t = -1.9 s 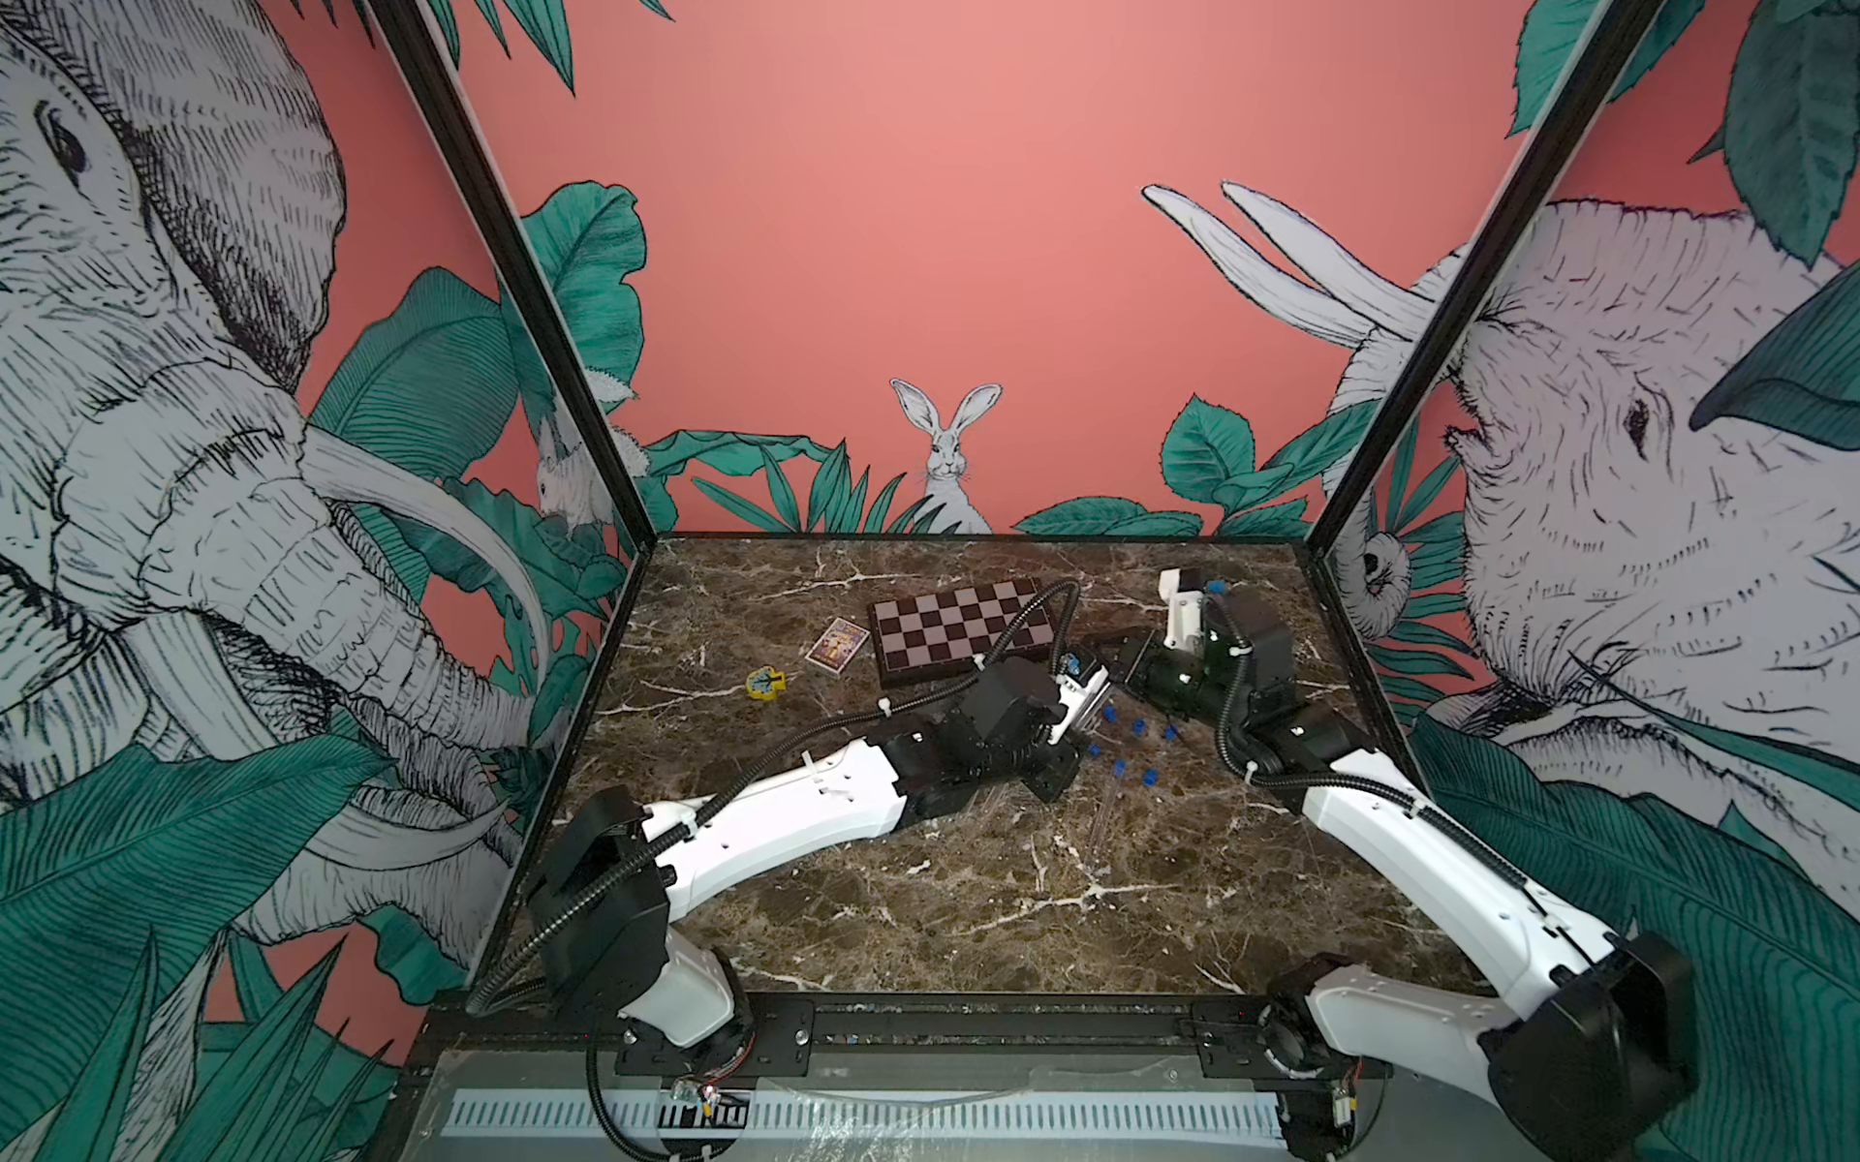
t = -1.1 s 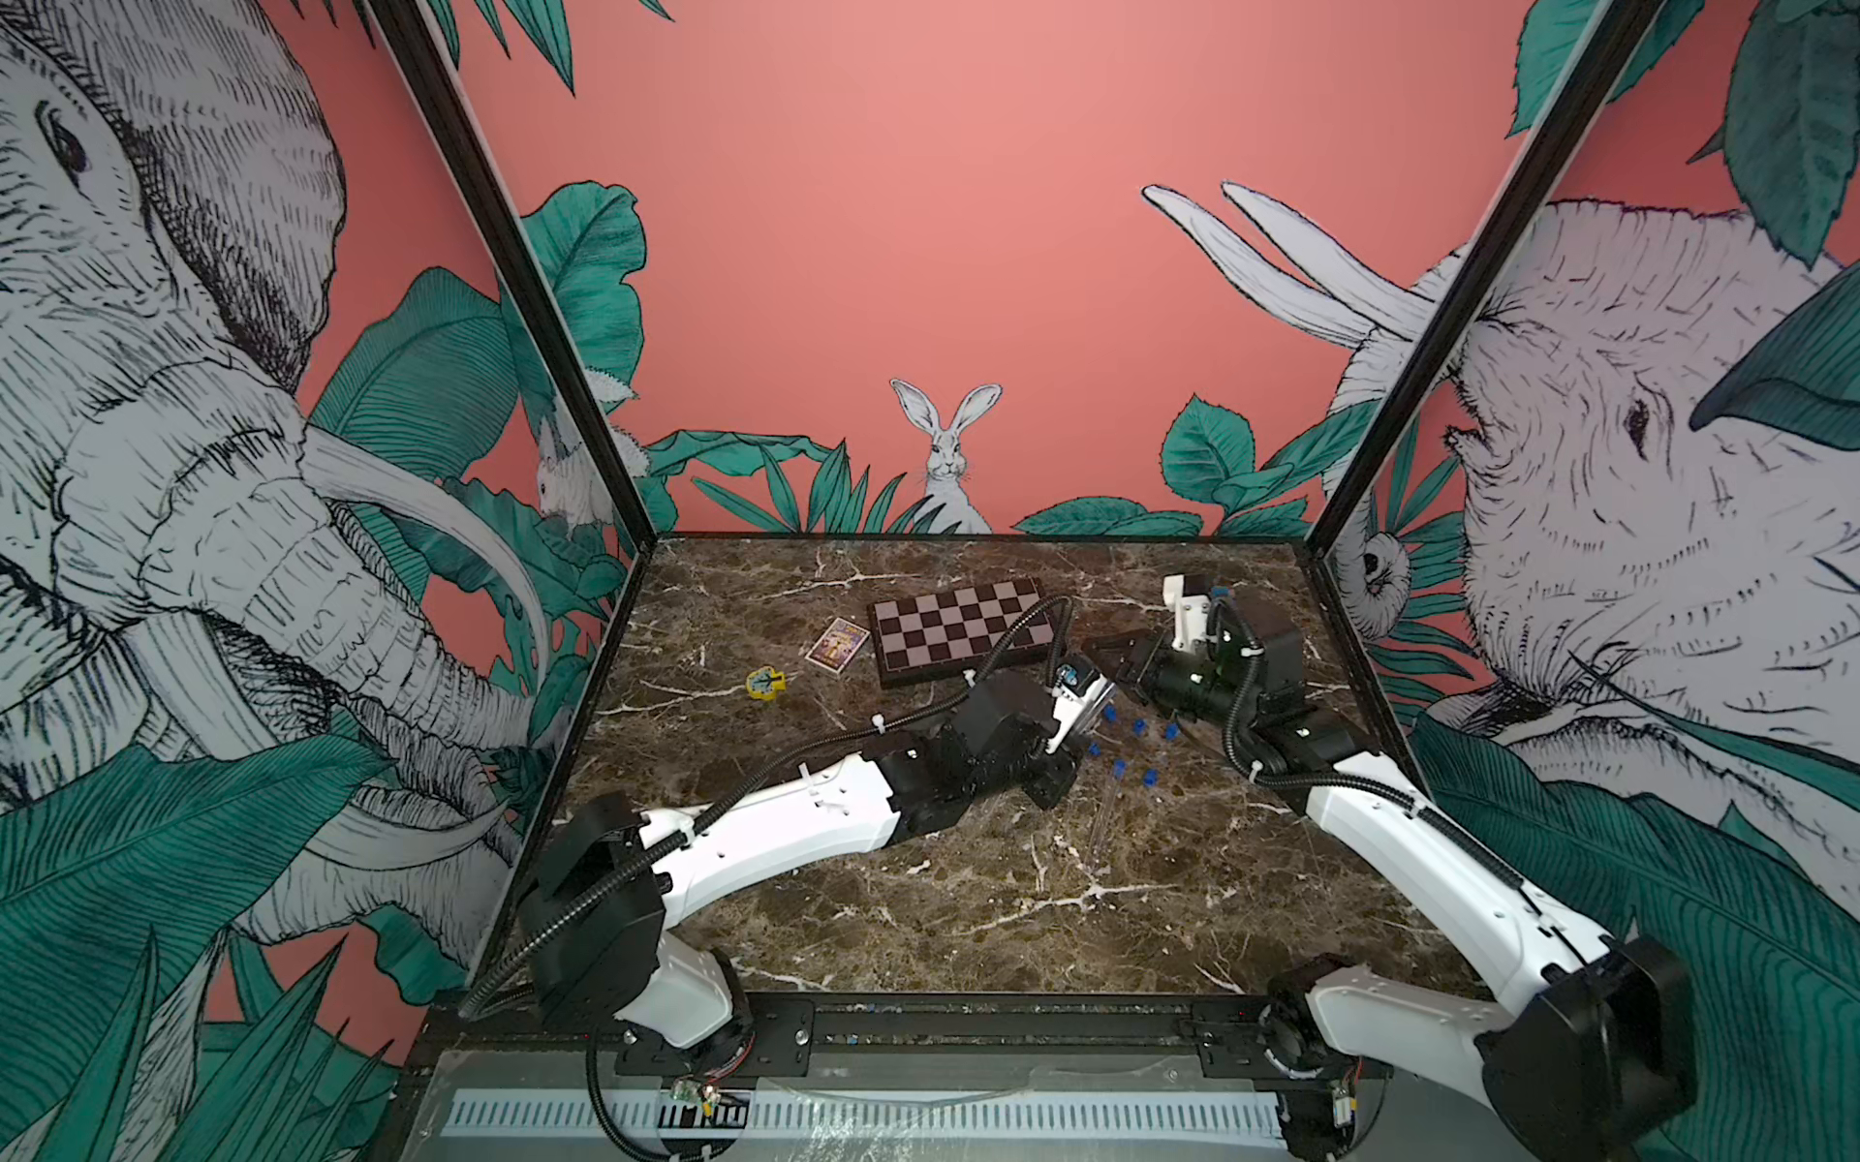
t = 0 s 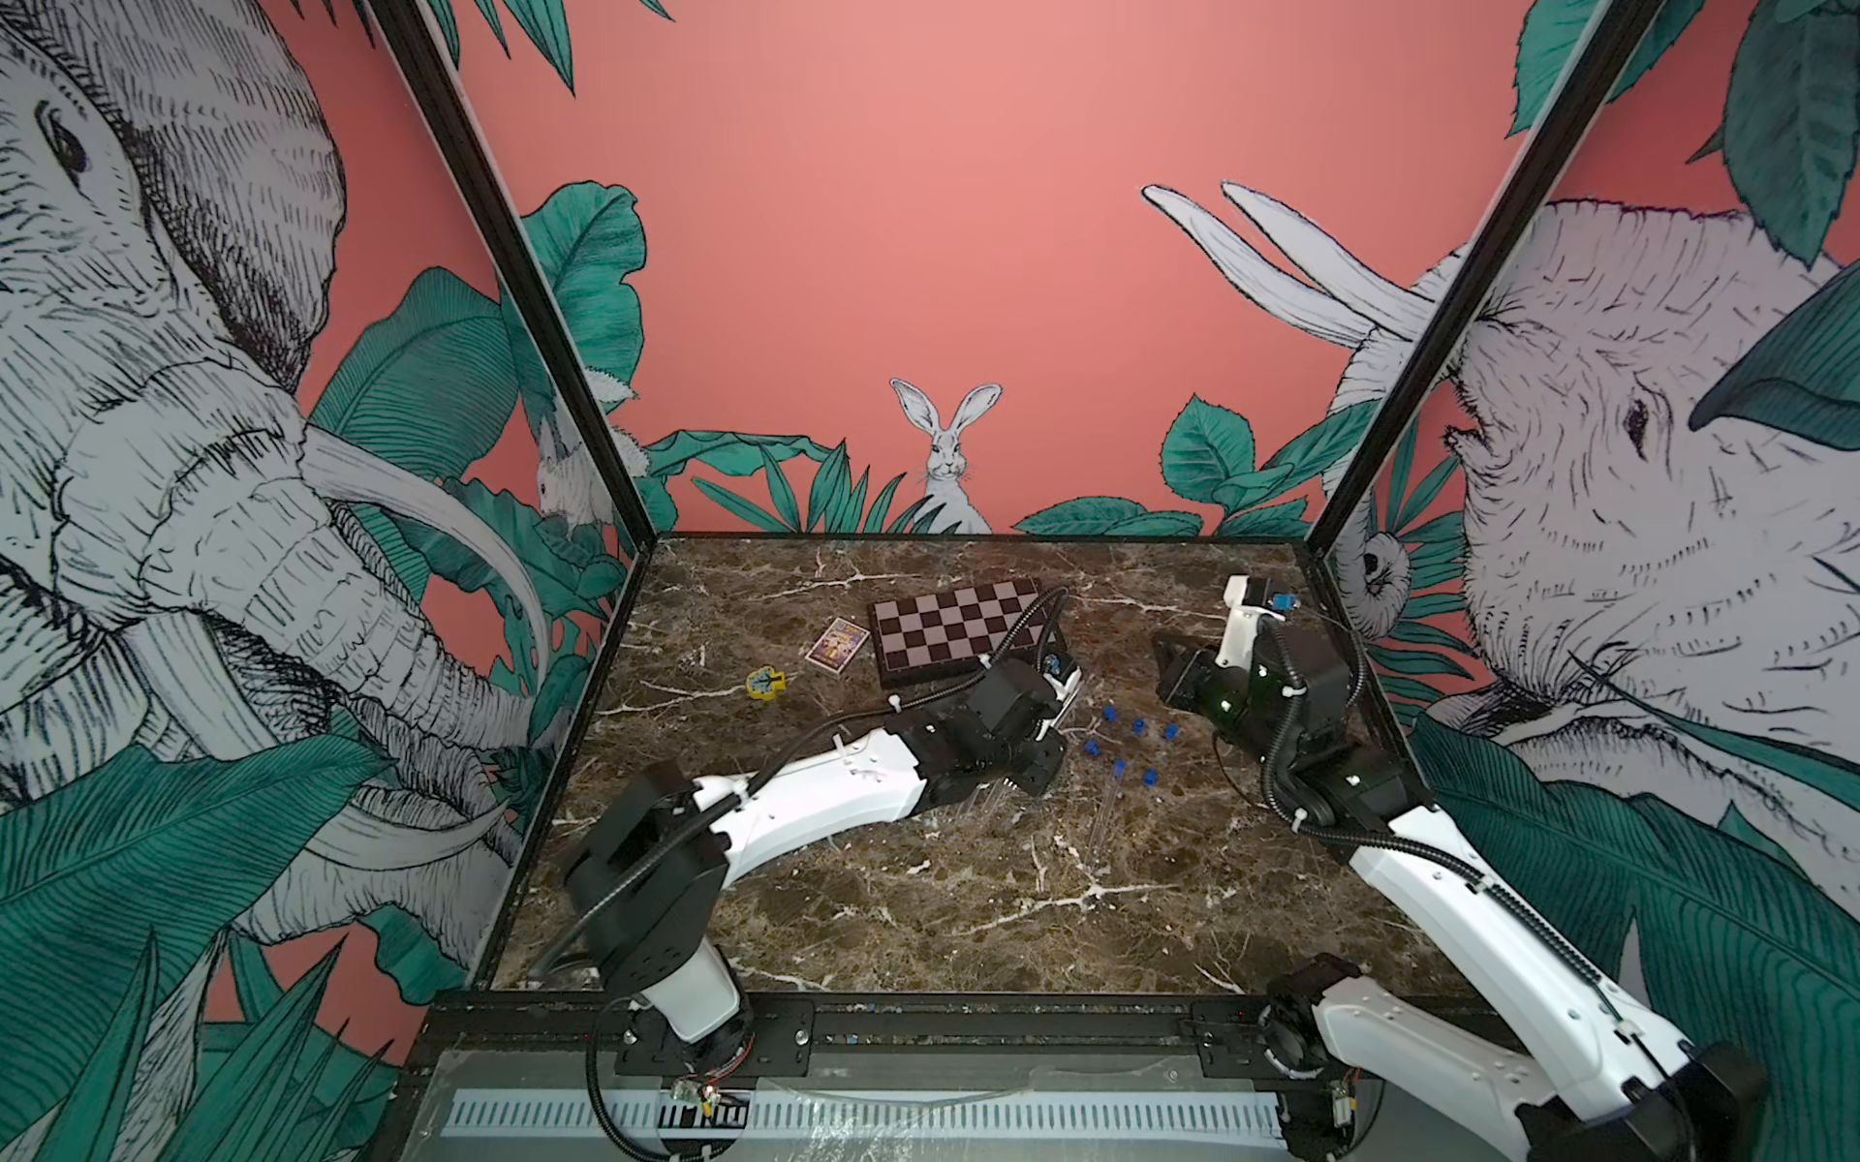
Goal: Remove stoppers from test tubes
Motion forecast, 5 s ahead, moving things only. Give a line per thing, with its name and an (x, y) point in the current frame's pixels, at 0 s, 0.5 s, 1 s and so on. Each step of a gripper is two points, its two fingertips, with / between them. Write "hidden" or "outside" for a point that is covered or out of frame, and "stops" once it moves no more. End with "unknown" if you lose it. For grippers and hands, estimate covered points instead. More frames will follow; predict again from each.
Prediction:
robot's left gripper: (1050, 739)/(1057, 743) (1041, 767)/(1048, 771) (1025, 782)/(1033, 787) (1022, 780)/(1036, 788) (1036, 750)/(1061, 766) (1022, 711)/(1052, 731) (1000, 717)/(1030, 736) (1000, 717)/(1030, 737) (1003, 722)/(1032, 741) (1097, 774)/(1116, 788) (1104, 795)/(1128, 809)
robot's right gripper: (1156, 636)/(1163, 639) (1160, 696)/(1168, 698) (1162, 694)/(1170, 696) (1165, 693)/(1172, 695) (1160, 697)/(1167, 700) (1135, 716)/(1142, 718) (1134, 711)/(1141, 713) (1130, 703)/(1142, 707) (1134, 690)/(1148, 695) (1236, 648)/(1257, 656) (1264, 676)/(1287, 685)

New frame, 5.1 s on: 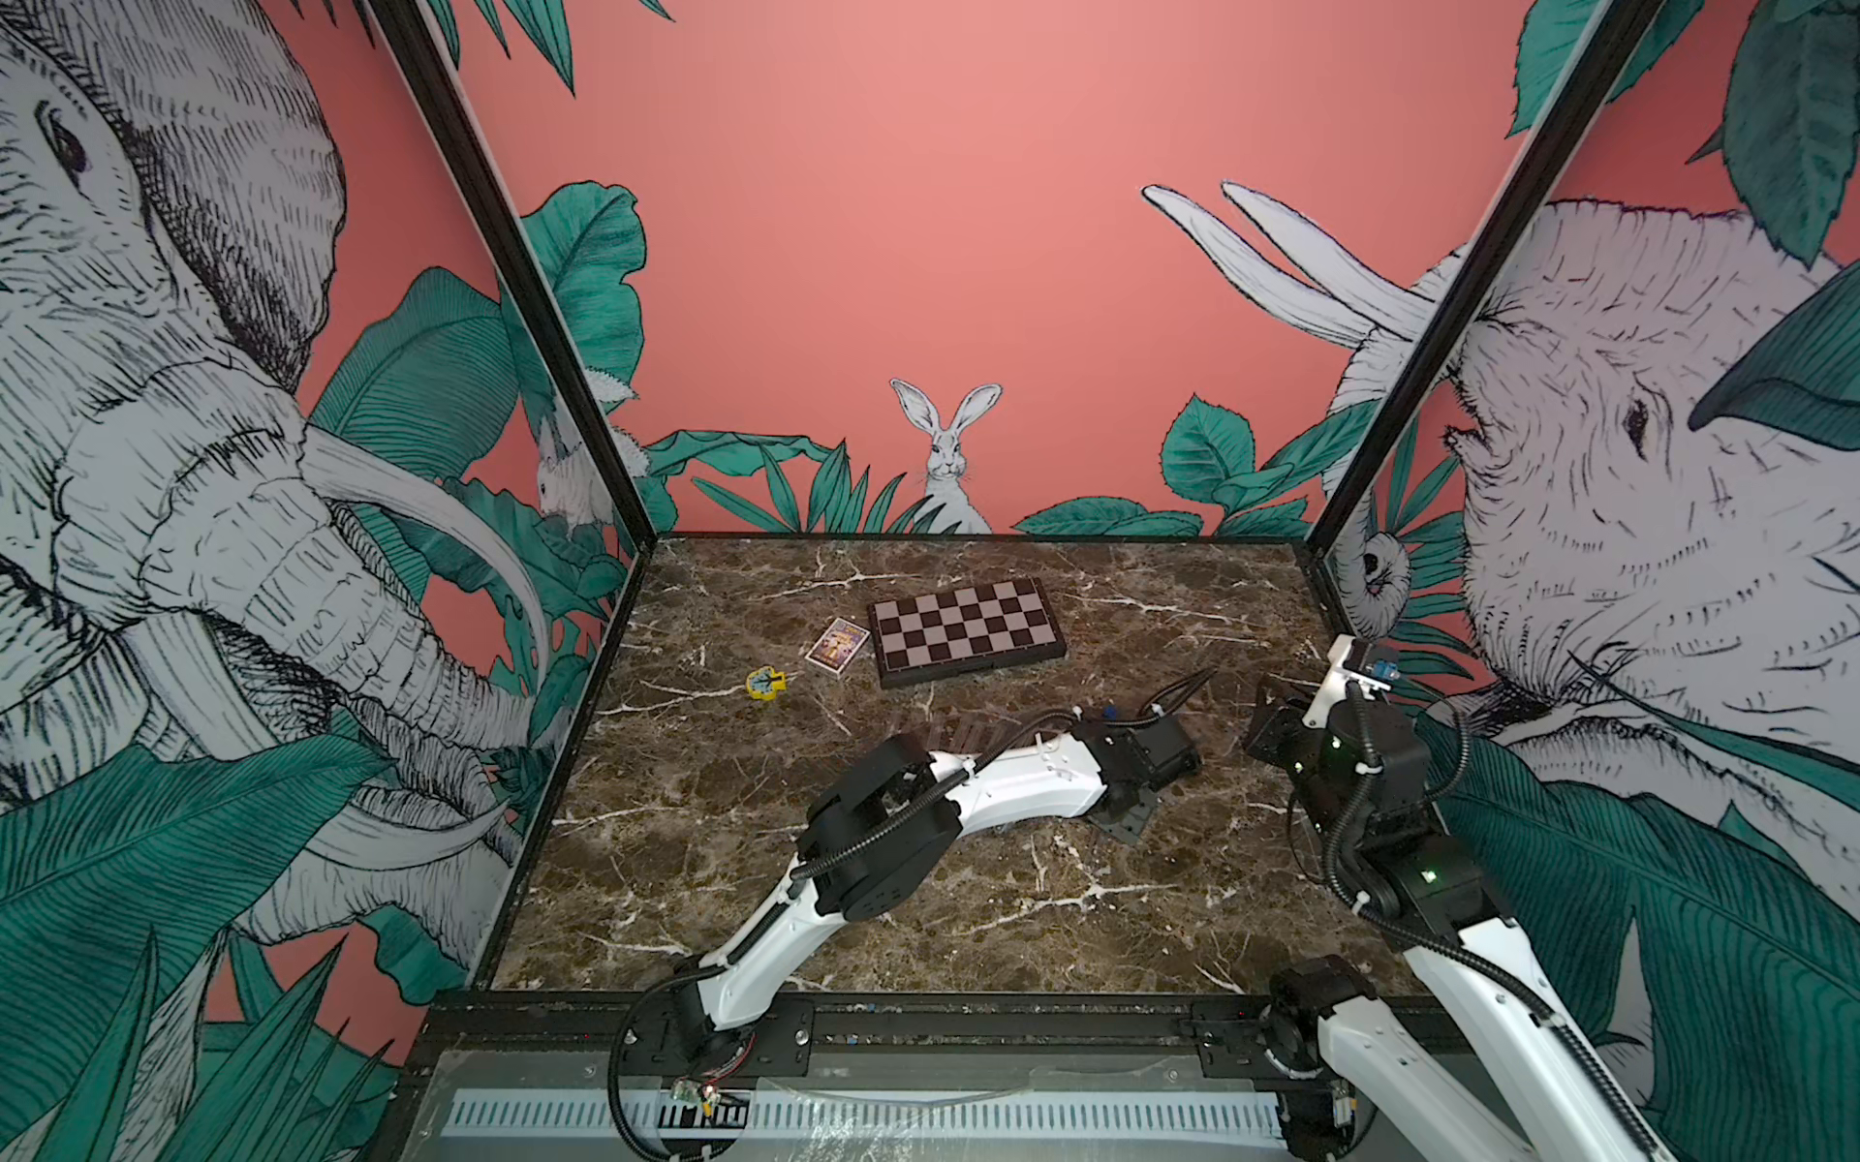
clear test tube: (1104, 816) hidden hidden hidden hidden hidden hidden hidden hidden (1107, 715) (1107, 715)
robot's left gripper: (1095, 802)/(1118, 815) (1095, 807)/(1105, 812) (1078, 793)/(1085, 797) (1092, 738)/(1100, 743) (1095, 727)/(1102, 732) (1088, 719)/(1103, 729) (1081, 711)/(1111, 731) (1102, 720)/(1110, 726) (1107, 727)/(1115, 733) (1102, 741)/(1110, 748) (1102, 740)/(1109, 747)
robot's right gripper: (1264, 679)/(1288, 688) (1262, 681)/(1286, 689) (1226, 680)/(1253, 689) (1146, 673)/(1174, 681) (1109, 672)/(1134, 677) (1091, 672)/(1096, 673) (1096, 662)/(1101, 663) (1099, 661)/(1103, 663) (1126, 637)/(1148, 646) (1109, 634)/(1132, 647) (1101, 642)/(1117, 652)

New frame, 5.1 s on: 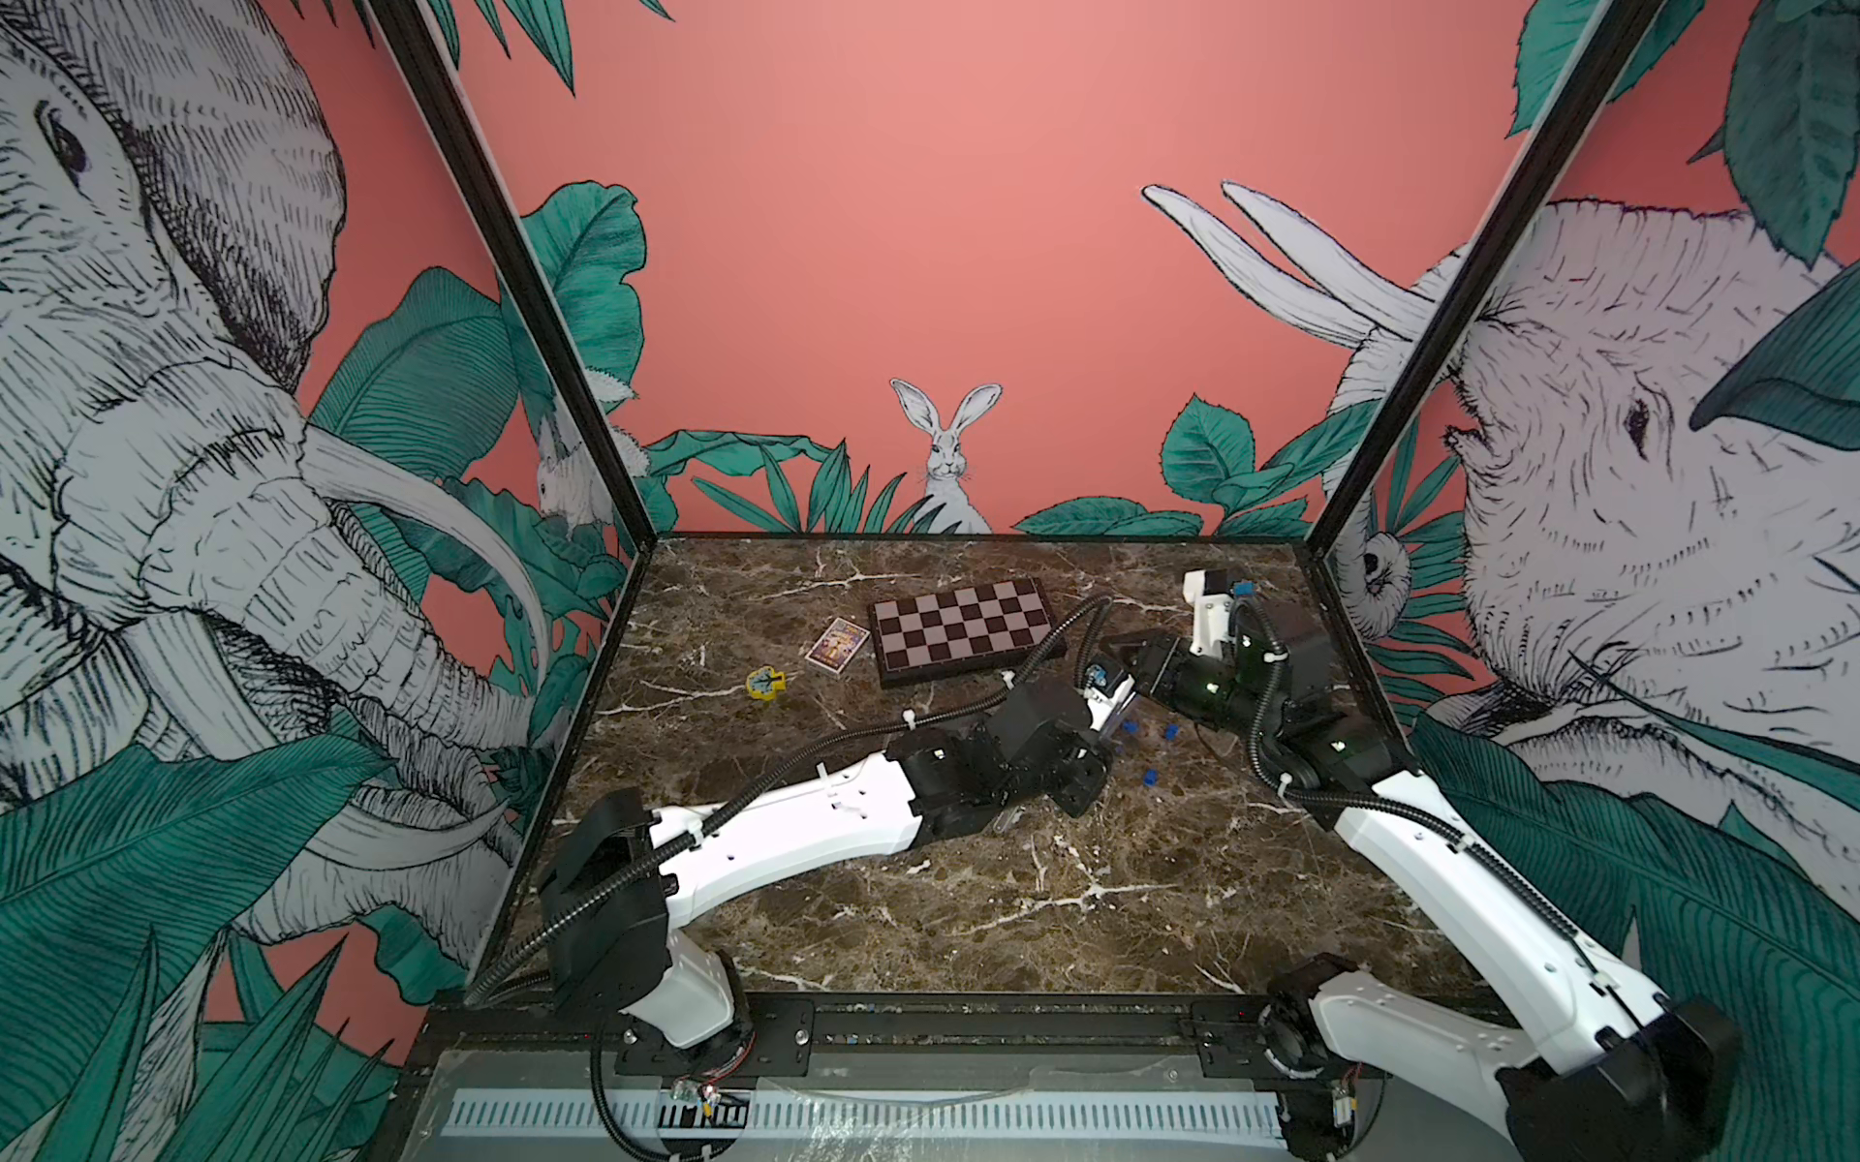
robot's left gripper: (1101, 740)/(1109, 747) (1101, 738)/(1109, 744) (1101, 737)/(1109, 744) (1094, 735)/(1102, 742) (1096, 731)/(1103, 738) (1088, 742)/(1095, 749) (1073, 743)/(1081, 750) (1062, 786)/(1069, 791) (1053, 798)/(1060, 803) stops
robot's right gripper: (1101, 643)/(1116, 653) (1103, 645)/(1112, 650) (1105, 645)/(1110, 649) (1108, 650)/(1113, 654) (1110, 647)/(1114, 651) (1127, 650)/(1132, 652) (1149, 647)/(1156, 649) (1191, 670)/(1198, 673) stops

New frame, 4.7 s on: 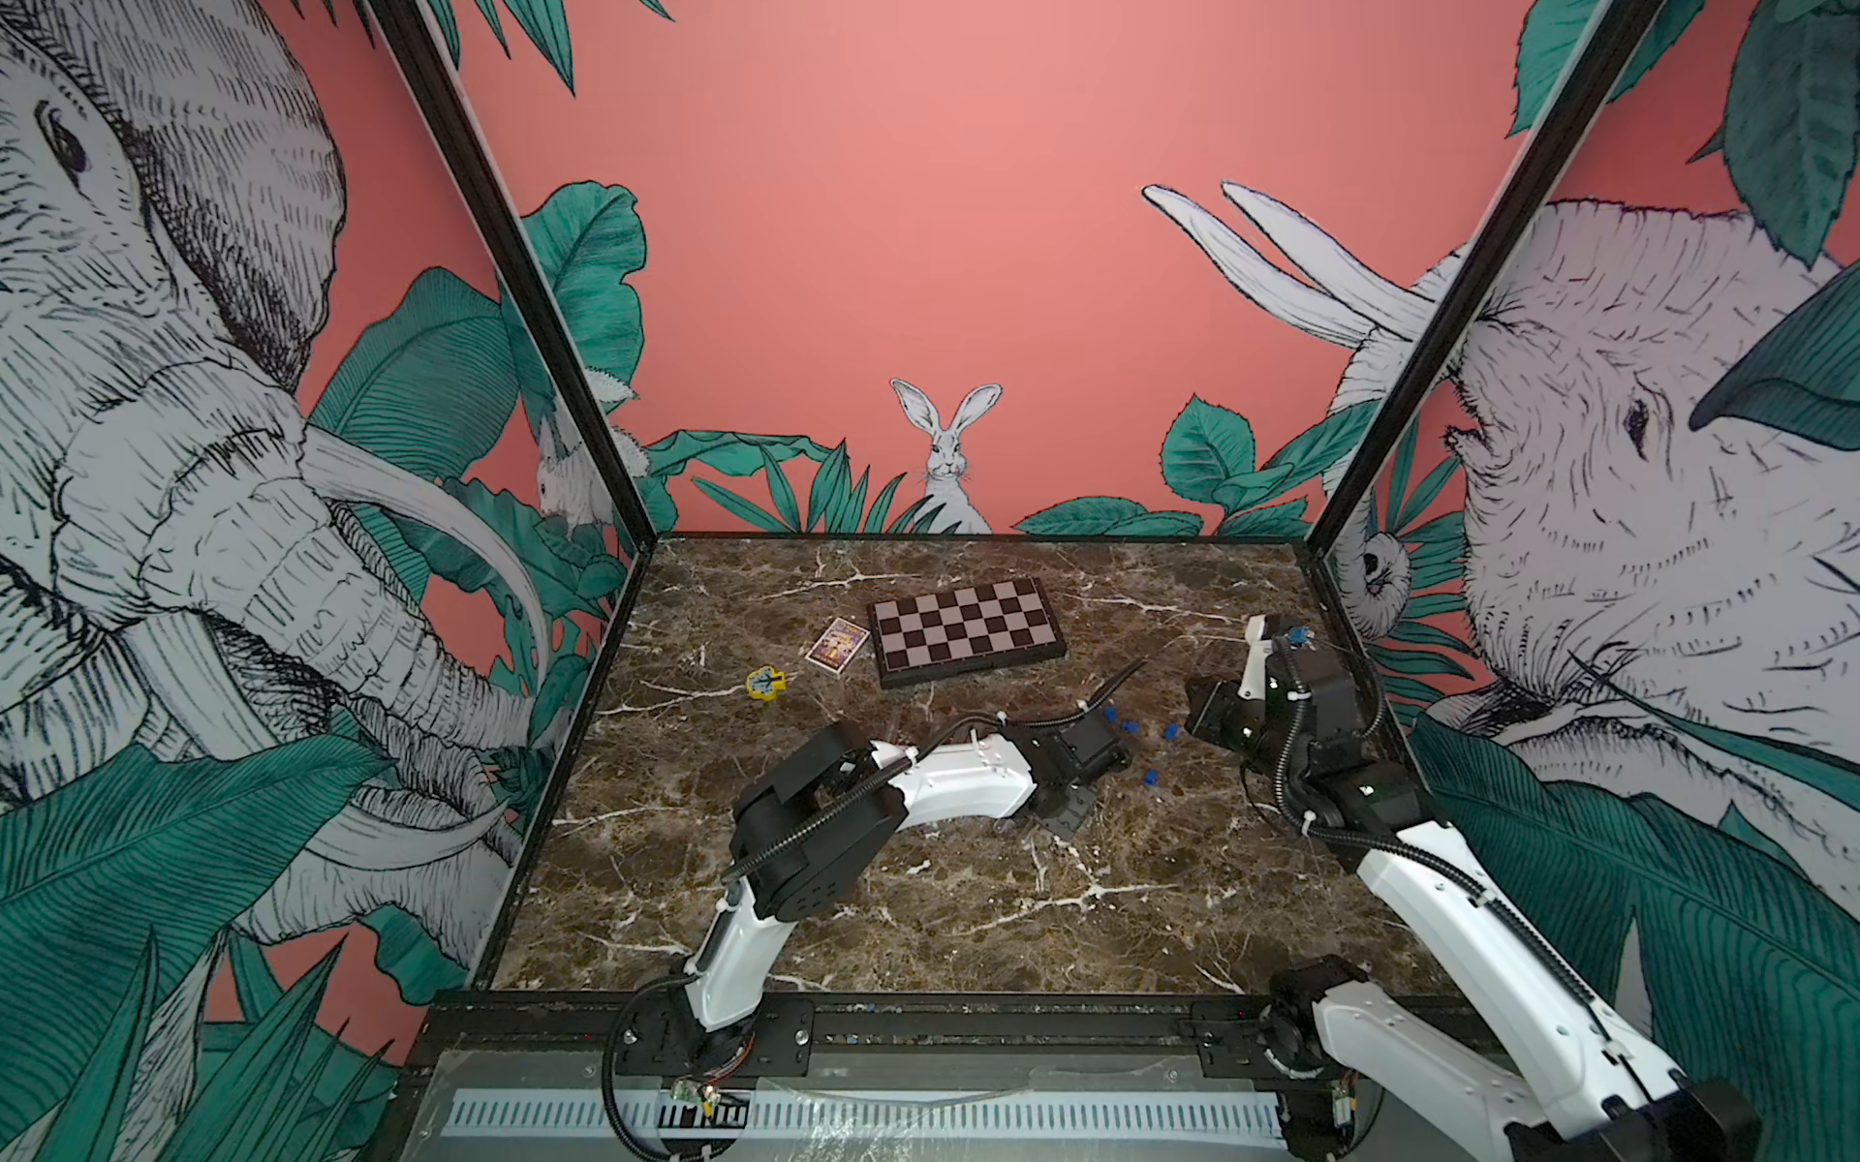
robot's left gripper: (1048, 798)/(1055, 802) (1046, 797)/(1057, 804) (1045, 793)/(1063, 806) (1057, 777)/(1080, 795) (1007, 688)/(1041, 709) (942, 703)/(980, 722) (935, 703)/(975, 722) (935, 702)/(975, 722) (911, 689)/(955, 707) (769, 704)/(813, 701) (711, 691)/(761, 683)
robot's right gripper: (1190, 682)/(1198, 685) (1188, 683)/(1195, 686) (1189, 683)/(1196, 686) (1190, 683)/(1197, 685) (1156, 712)/(1163, 715) (1134, 729)/(1140, 732) (1132, 721)/(1140, 725) (1131, 719)/(1143, 724) (1167, 648)/(1190, 653) (1266, 734)/(1312, 745) (1248, 722)/(1295, 731)

